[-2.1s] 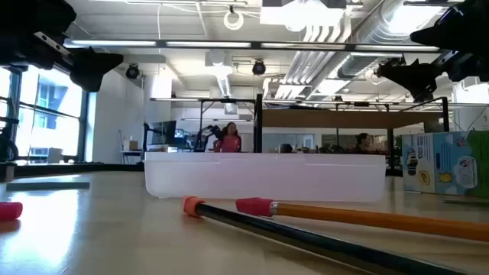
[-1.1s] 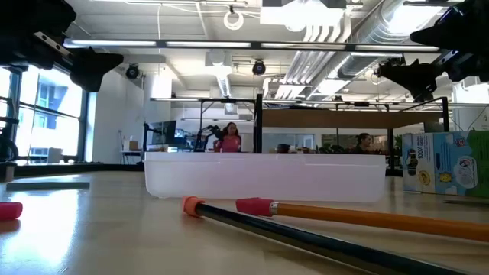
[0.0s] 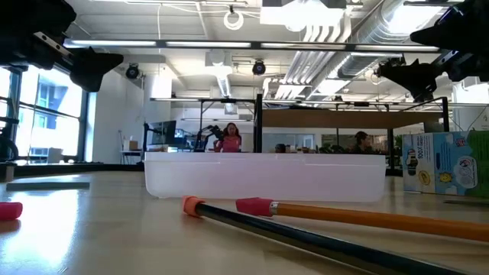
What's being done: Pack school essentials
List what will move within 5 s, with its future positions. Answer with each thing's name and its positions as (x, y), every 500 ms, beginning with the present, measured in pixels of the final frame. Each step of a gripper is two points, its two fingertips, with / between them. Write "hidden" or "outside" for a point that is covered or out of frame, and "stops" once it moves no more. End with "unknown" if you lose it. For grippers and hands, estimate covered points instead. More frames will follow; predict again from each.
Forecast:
robot's left gripper: (120, 48)/(73, 6) (120, 48)/(73, 6) (120, 48)/(73, 6) (120, 48)/(73, 6) (120, 48)/(73, 6) (122, 49)/(78, 8) (125, 52)/(87, 13) stops
robot's right gripper: (409, 38)/(380, 72) (409, 38)/(380, 72) (410, 39)/(380, 71) (410, 39)/(380, 71) (408, 33)/(381, 74) (407, 32)/(381, 74) (402, 4)/(381, 50) (390, 30)/(391, 69) (410, 70)/(419, 98) (430, 99)/(446, 117) (451, 147)/(467, 147)

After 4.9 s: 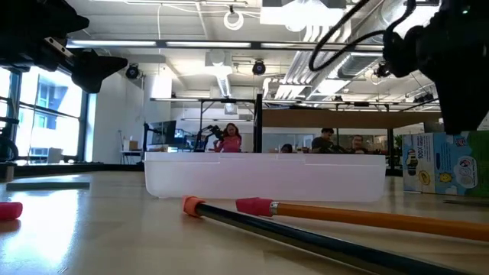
Crayola crayon box: (454, 163) (454, 163) (454, 163) (442, 148) (382, 83) (322, 19) (301, 55) (292, 103) (285, 135) (281, 154) (281, 154)
robot's left gripper: (125, 52)/(87, 14) (125, 52)/(87, 14) (125, 53)/(87, 14) (125, 53)/(87, 14) (126, 55)/(93, 18) (128, 58)/(101, 23) stops
robot's right gripper: (449, 138)/(465, 142) (457, 157)/(470, 155) (461, 156)/(467, 155) (446, 140)/(449, 140) (345, 41)/(348, 46) outside/(310, 4) (288, 46)/(289, 56) (290, 93)/(289, 101) (297, 96)/(294, 107) (293, 98)/(290, 113) (296, 94)/(292, 110)

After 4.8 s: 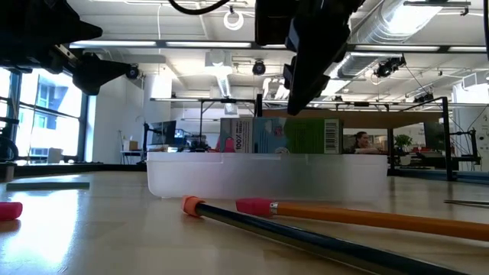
Crayola crayon box: (281, 154) (281, 154) (281, 154) (281, 154) (279, 150) (268, 136) (266, 141) (268, 146) (270, 154) stops
robot's right gripper: (294, 98)/(291, 113) (294, 98)/(290, 111) (296, 113)/(292, 122) (298, 130)/(295, 137) (297, 131)/(295, 134) (282, 117)/(281, 116) (280, 119)/(278, 116) (283, 131)/(281, 127) (284, 133)/(280, 124) (279, 111)/(277, 106) (274, 122)/(276, 118)

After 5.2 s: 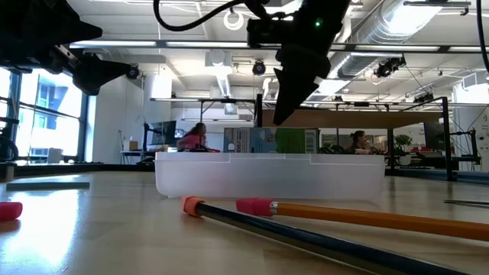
Crayola crayon box: (271, 157) (272, 157) (273, 157) (275, 158) (281, 169) (285, 184) stops
robot's left gripper: (128, 58)/(101, 24) (128, 58)/(101, 24) (128, 58)/(101, 24) (129, 59)/(102, 25) (130, 61)/(107, 28) (130, 61)/(107, 28) (127, 56)/(96, 22) (133, 45)/(121, 20) (132, 56)/(136, 40) (138, 84)/(161, 72) (141, 123)/(170, 111)
robot's right gripper: (275, 124)/(276, 120) (280, 139)/(280, 134) (282, 130)/(283, 127) (283, 124)/(283, 123) (281, 118)/(281, 119) (284, 122)/(284, 123) (247, 107)/(252, 113) (237, 96)/(245, 100) (251, 73)/(256, 73) (269, 84)/(274, 82) (279, 57)/(285, 57)

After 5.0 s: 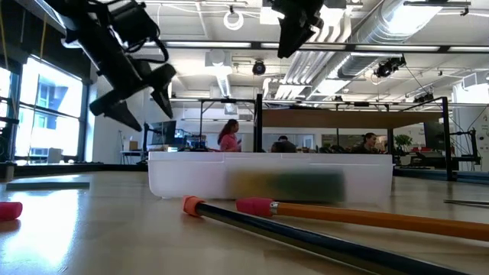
robot's left gripper: (141, 123)/(170, 111) (148, 144)/(180, 131) (150, 141)/(183, 132) (142, 162)/(177, 156) (137, 171)/(169, 168) (135, 169)/(163, 168) (136, 169)/(158, 169) (138, 169)/(154, 170) (145, 169)/(154, 169) (149, 169)/(154, 169) (154, 165)/(158, 165)
robot's right gripper: (279, 57)/(285, 57) (287, 59)/(292, 58) (293, 62)/(297, 61) (295, 62)/(299, 62) (295, 63)/(300, 62) (295, 63)/(300, 62) (296, 63)/(300, 62) (299, 64)/(302, 63) (298, 64)/(302, 63) (298, 64)/(302, 63) (304, 52)/(308, 52)

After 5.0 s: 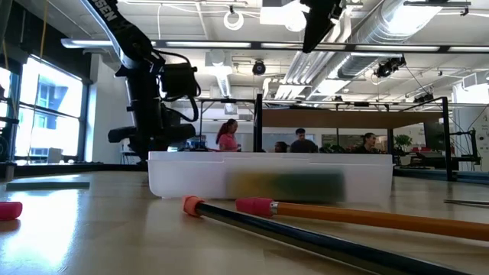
robot's left gripper: (154, 165)/(158, 165) (173, 144)/(177, 143) (205, 110)/(207, 107) (208, 88)/(208, 86) (216, 98)/(218, 93) (219, 112)/(219, 107) (218, 117)/(215, 113) (222, 106)/(220, 100) (203, 114)/(200, 108) (178, 111)/(169, 104) (155, 99)/(142, 87)
robot's right gripper: (304, 52)/(308, 52) (323, 21)/(327, 23) (331, 15)/(335, 18) (331, 15)/(335, 18) (331, 12)/(335, 18) (332, 27)/(334, 31) (331, 51)/(334, 52) (329, 56)/(332, 59) (349, 54)/(354, 60) (396, 88)/(402, 93) outside

